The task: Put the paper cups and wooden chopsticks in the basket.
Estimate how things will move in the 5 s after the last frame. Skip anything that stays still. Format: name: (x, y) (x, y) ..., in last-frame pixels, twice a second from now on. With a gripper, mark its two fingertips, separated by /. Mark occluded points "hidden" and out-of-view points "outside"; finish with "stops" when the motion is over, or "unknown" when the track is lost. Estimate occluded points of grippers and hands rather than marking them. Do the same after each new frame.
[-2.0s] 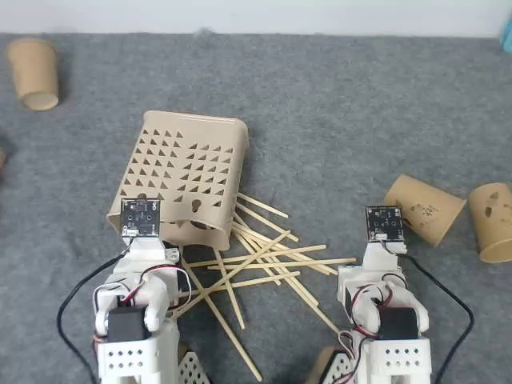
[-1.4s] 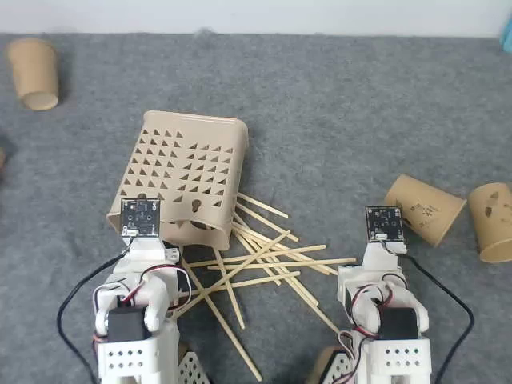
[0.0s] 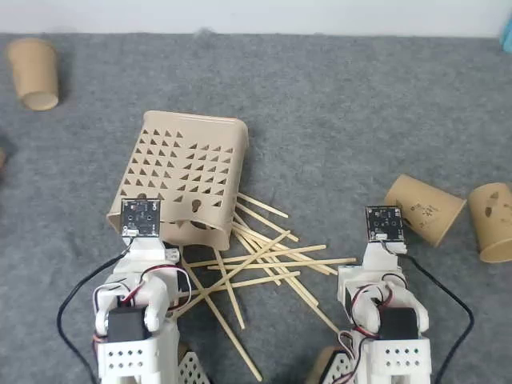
beige plastic basket: (182, 178) (182, 178) (182, 178) (182, 178) (182, 178) (174, 179) (167, 154) (161, 123) (205, 124) (230, 150) (247, 157)
left gripper: (149, 240)/(157, 240) (140, 233)/(154, 231) (132, 226)/(152, 222) (92, 206)/(119, 204) (92, 210)/(117, 214) (103, 210)/(118, 211) (115, 183)/(125, 183) (126, 151)/(134, 149) (147, 127)/(155, 123) (171, 112)/(179, 109) (186, 114)/(194, 112)

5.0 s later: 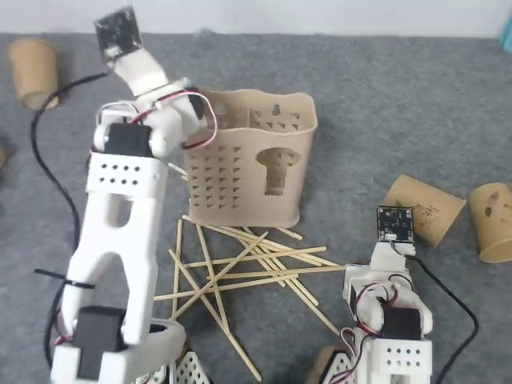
beige plastic basket: (247, 157) (252, 158) (279, 134) (289, 126) (287, 128) stops
left gripper: (186, 114)/(194, 112) (190, 134)/(202, 134) (216, 115)/(226, 114) (203, 104)/(222, 101) (166, 97)/(201, 92) (128, 90)/(180, 82) (28, 80)/(70, 67) (38, 86)/(78, 82) (20, 76)/(53, 64) (26, 77)/(59, 65) (22, 81)/(51, 72)

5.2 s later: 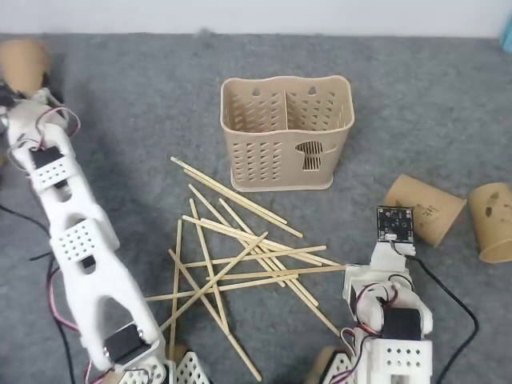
brown paper cup: (25, 73) (13, 92) (5, 110) (4, 108) (2, 108) (4, 106) (11, 99) (17, 94) (23, 89) stops
left gripper: (19, 82)/(46, 74) (25, 107)/(48, 100) (29, 124)/(48, 117) (0, 108)/(16, 100) outside (0, 122)/(1, 112) (4, 105)/(9, 95) (13, 98)/(25, 89) (22, 94)/(40, 85) (23, 98)/(42, 89) (3, 101)/(20, 92)

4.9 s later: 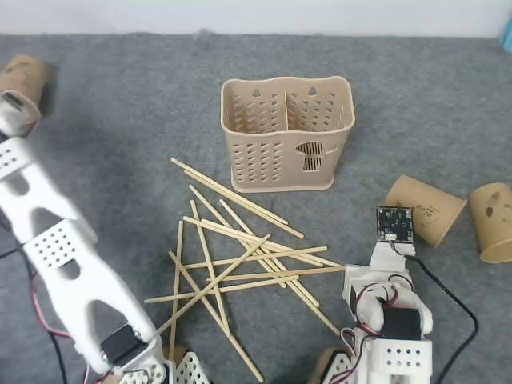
brown paper cup: (20, 86) (19, 86) (19, 86) hidden hidden hidden hidden (150, 32) (269, 47) (300, 68) (306, 84)
left gripper: (0, 101)/(16, 93) (14, 102)/(38, 90) (23, 108)/(43, 94) (24, 98)/(39, 88) (24, 88)/(35, 82) (25, 70)/(33, 66) (35, 40)/(43, 36) (157, 45)/(165, 44) (273, 64)/(280, 65) (315, 89)/(322, 92) (284, 90)/(296, 90)

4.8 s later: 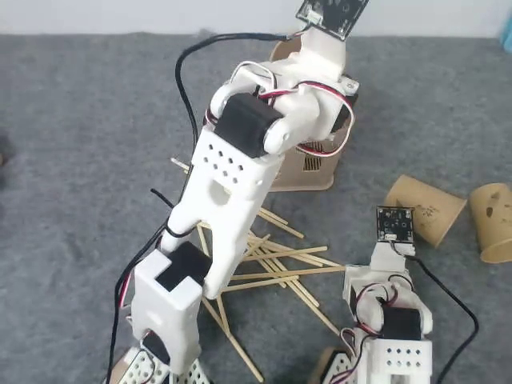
brown paper cup: (304, 78) (309, 91) (314, 104) (318, 114) stops
left gripper: (320, 100)/(327, 103) (230, 74)/(249, 71) (140, 49)/(171, 38) (68, 28)/(108, 12) outside outside outside outside outside outside outside

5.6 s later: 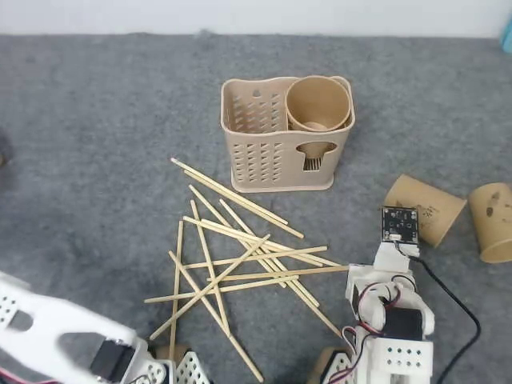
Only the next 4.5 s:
brown paper cup: hidden hidden hidden hidden (78, 138) (137, 101) (266, 45) (326, 65) (313, 83) (317, 101)
left gripper: outside outside outside outside (54, 128)/(62, 123) (112, 104)/(120, 99) (226, 70)/(234, 67) (290, 80)/(298, 79) (281, 93)/(289, 91) (220, 75)/(244, 62)

